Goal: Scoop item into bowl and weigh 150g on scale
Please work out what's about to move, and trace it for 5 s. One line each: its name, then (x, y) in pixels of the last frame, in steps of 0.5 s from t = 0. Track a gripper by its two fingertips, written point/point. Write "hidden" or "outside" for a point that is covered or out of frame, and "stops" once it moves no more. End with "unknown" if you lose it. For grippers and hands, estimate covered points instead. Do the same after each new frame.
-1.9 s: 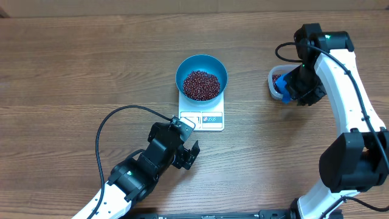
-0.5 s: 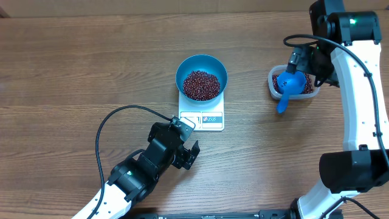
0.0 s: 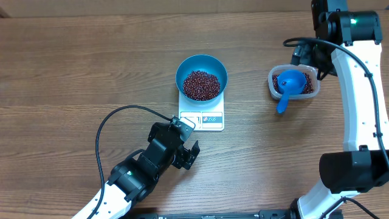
robot's left gripper: (169, 127)/(196, 143) (169, 127)/(196, 143) (169, 127)/(196, 143) (169, 127)/(196, 143) (169, 127)/(196, 143) (169, 127)/(196, 143) (167, 130)/(193, 146) (157, 128)/(185, 143) (122, 116)/(155, 122) (104, 112)/(140, 116) (98, 112)/(135, 117)

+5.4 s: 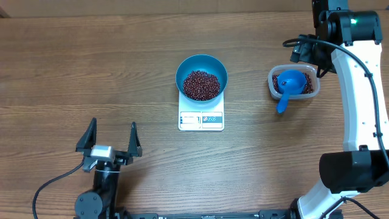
robot's left gripper: (97, 119)/(133, 123) (108, 127)/(140, 130) stops
robot's right gripper: (303, 58)/(338, 68) (303, 58)/(338, 68) (303, 58)/(338, 68) (303, 58)/(339, 68) (303, 58)/(338, 68) (303, 58)/(338, 68) (303, 58)/(338, 68) (303, 58)/(339, 68) (302, 57)/(338, 67) (288, 30)/(320, 42) (296, 5)/(329, 19)

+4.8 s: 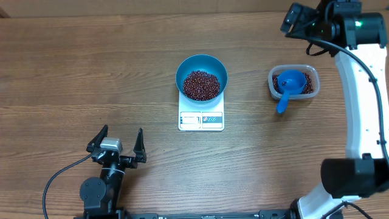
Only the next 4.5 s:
robot's right gripper: (288, 20)/(320, 33) (301, 7)/(334, 22) (284, 45)/(315, 49) (272, 99)/(302, 97) (267, 114)/(298, 108) (266, 124)/(296, 117) (266, 127)/(298, 119) stops

